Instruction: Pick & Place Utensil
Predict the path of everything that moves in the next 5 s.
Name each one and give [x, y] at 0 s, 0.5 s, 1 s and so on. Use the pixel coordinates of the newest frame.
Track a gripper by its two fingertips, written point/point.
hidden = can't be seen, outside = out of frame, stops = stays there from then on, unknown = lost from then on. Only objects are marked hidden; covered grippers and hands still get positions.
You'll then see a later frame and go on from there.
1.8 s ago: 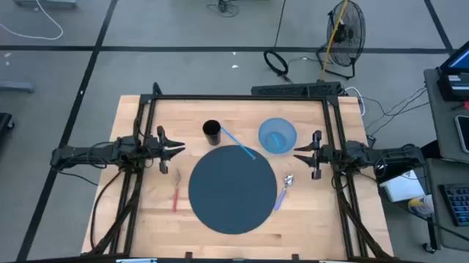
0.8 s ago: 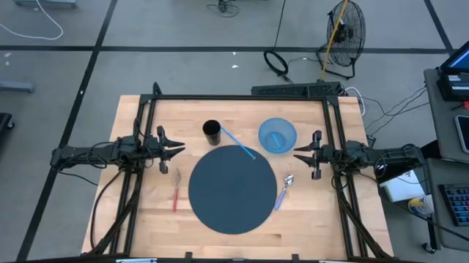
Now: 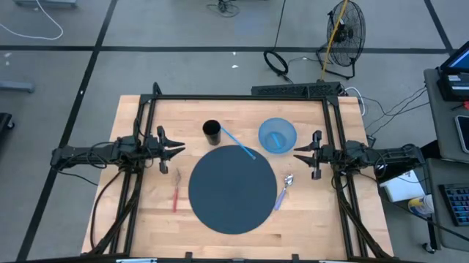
robot's left gripper: [185, 145]/[185, 148] [185, 145]/[185, 148] [183, 141]/[183, 144] [184, 145]/[184, 149] [183, 139]/[183, 145] [185, 129]/[187, 141] [187, 133]/[189, 144] stops
robot's right gripper: [292, 158]/[292, 153] [293, 156]/[293, 152] [296, 152]/[296, 148] [299, 149]/[299, 145] [295, 144]/[296, 138] [290, 139]/[292, 131] [285, 143]/[287, 135] [290, 128]/[295, 123] [293, 126]/[298, 123] [291, 128]/[297, 125] [291, 131]/[296, 128]

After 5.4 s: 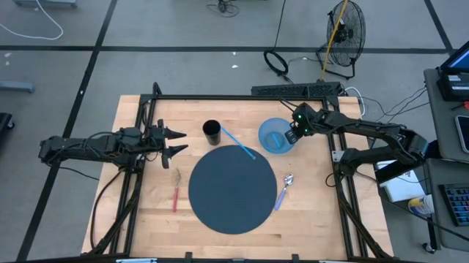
blue plastic bowl: [277, 135] [278, 137] [280, 140] [281, 141] [281, 141] [281, 141] [281, 141] [280, 143] [279, 145] [274, 151] [263, 163]
robot's right gripper: [292, 131]/[295, 129] [292, 131]/[294, 130] [293, 130]/[293, 130] [293, 130]/[293, 130] [293, 130]/[293, 130] [292, 130]/[292, 129] [293, 129]/[293, 129] [292, 130]/[292, 130] [292, 128]/[292, 128] [283, 137]/[283, 137] [274, 139]/[274, 139]

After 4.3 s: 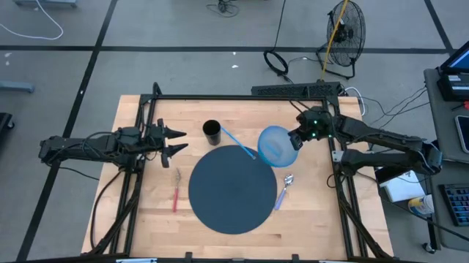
blue plastic bowl: [278, 146] [267, 158] [257, 170] [247, 183] [243, 186] stops
robot's left gripper: [187, 134]/[189, 144] [187, 133]/[189, 143] [187, 133]/[189, 143] [189, 143]/[189, 153] [195, 154]/[194, 164] [197, 155]/[196, 165] [197, 155]/[196, 165] [197, 155]/[196, 165] [199, 162]/[197, 172] [210, 173]/[207, 184] [222, 170]/[224, 180]
robot's right gripper: [287, 134]/[287, 134] [279, 137]/[279, 137] [262, 149]/[262, 149] [251, 163]/[251, 163] [248, 167]/[248, 167] [244, 169]/[244, 168] [246, 169]/[246, 169] [245, 170]/[246, 168] [245, 168]/[246, 165] [257, 152]/[259, 147] [271, 150]/[273, 145]

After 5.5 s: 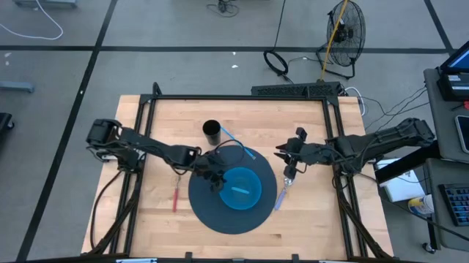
blue plastic bowl: [240, 188] [236, 191] [231, 193] [224, 189] [217, 186] stops
robot's left gripper: [223, 172]/[225, 181] [222, 173]/[224, 180] [223, 177]/[223, 177] [221, 176]/[221, 176] [211, 166]/[211, 166] [208, 166]/[209, 167] [209, 165]/[209, 165] [202, 157]/[204, 163] [176, 171]/[177, 177] [176, 186]/[174, 191] [176, 191]/[173, 196]

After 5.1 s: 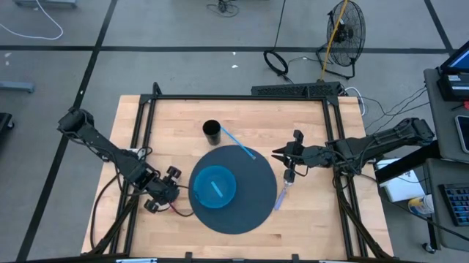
red-handled fork: [176, 191] [174, 190] [175, 190] [175, 190] [175, 190] [175, 190] [176, 189] [178, 185] [180, 182] [184, 177] [191, 170]
robot's left gripper: [176, 192]/[173, 197] [176, 196]/[172, 200] [178, 198]/[174, 202] [179, 197]/[175, 200] [176, 198]/[175, 199] [177, 198]/[176, 199] [178, 199]/[177, 199] [182, 201]/[181, 202] [184, 192]/[184, 193] [189, 165]/[189, 166] [195, 171]/[196, 172]

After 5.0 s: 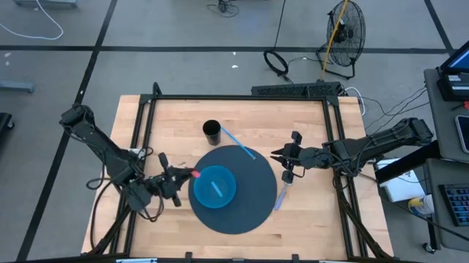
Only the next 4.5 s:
red-handled fork: [191, 170] [206, 178] [213, 180] [213, 176] [210, 170] [208, 171] [211, 174] [213, 173] [217, 175] [223, 184]
robot's left gripper: [195, 171]/[196, 172] [207, 176]/[208, 178] [223, 181]/[223, 183] [216, 171]/[216, 172] [213, 161]/[214, 163] [211, 164]/[211, 165] [215, 167]/[215, 168] stops

